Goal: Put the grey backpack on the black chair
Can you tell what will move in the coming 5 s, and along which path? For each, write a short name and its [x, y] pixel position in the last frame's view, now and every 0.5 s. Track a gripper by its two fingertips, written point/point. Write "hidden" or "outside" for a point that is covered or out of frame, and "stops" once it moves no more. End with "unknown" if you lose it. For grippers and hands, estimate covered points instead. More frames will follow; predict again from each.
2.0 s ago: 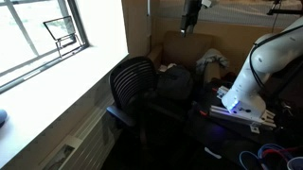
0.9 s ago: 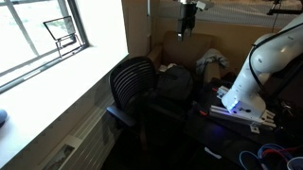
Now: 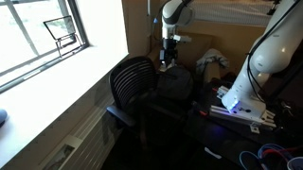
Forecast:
gripper: [173, 66]/[165, 68] [188, 72]/[179, 73] [191, 73]/[181, 73] [203, 63]/[194, 62] [205, 62]/[195, 62] [209, 57]/[200, 58] [206, 56]/[198, 59] [193, 54]/[187, 58] [189, 57]/[185, 60] [183, 64]/[181, 68] [187, 61]/[183, 66]

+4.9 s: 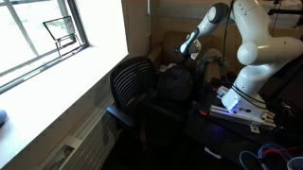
grey backpack: [175, 83] [175, 83] [175, 83] [175, 83] [175, 83] [175, 83] [175, 83] [175, 80] [176, 69] [175, 62] [173, 62]
gripper: [185, 62]/[182, 67] [185, 62]/[182, 67] [185, 63]/[183, 68] [181, 65]/[179, 69] [184, 64]/[182, 69] [183, 65]/[180, 70] [182, 68]/[181, 70] [180, 67]/[179, 68] [182, 51]/[182, 51] [178, 41]/[178, 41] [177, 46]/[177, 47]

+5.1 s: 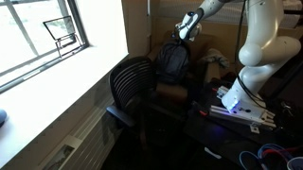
grey backpack: [173, 62] [172, 43] [171, 23] [168, 4] [144, 1] [139, 8] [141, 25] [146, 39] [142, 46] [140, 61] [141, 70]
gripper: [178, 45]/[178, 45] [182, 21]/[182, 21] outside outside outside outside outside [148, 2]/[148, 2] [146, 12]/[146, 13] [143, 28]/[143, 29] [143, 36]/[143, 37]

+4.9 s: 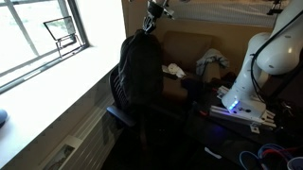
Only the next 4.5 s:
grey backpack: [141, 69] [142, 80] [144, 94] [145, 97] [145, 99] [142, 91] [140, 84] [140, 84] stops
gripper: [143, 36]/[143, 37] [144, 52]/[145, 52] [145, 65]/[146, 66] [147, 72]/[147, 72] [147, 74]/[147, 75] [141, 66]/[141, 67] [134, 59]/[134, 59] [133, 58]/[134, 58] [132, 58]/[134, 61] [134, 56]/[134, 57]

